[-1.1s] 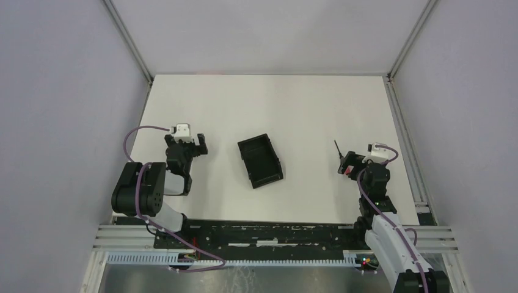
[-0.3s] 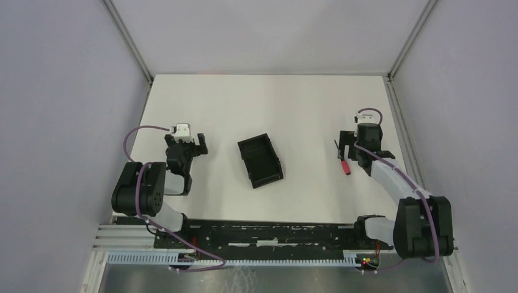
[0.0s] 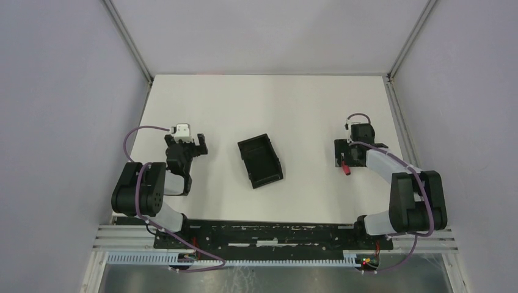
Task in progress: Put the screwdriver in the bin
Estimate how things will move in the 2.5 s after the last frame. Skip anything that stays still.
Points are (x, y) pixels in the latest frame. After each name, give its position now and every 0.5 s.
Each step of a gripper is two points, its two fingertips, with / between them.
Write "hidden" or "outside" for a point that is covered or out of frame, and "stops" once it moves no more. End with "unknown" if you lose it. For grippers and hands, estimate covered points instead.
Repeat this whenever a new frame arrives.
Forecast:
red-handled screwdriver: (342, 159) (341, 150) (320, 138) (262, 159) (262, 164) (261, 164)
right gripper: (337, 165)/(349, 166) (339, 152)/(344, 152) (318, 141)/(323, 140) (261, 161)/(265, 157) (261, 165)/(265, 161) (270, 151)/(281, 146)

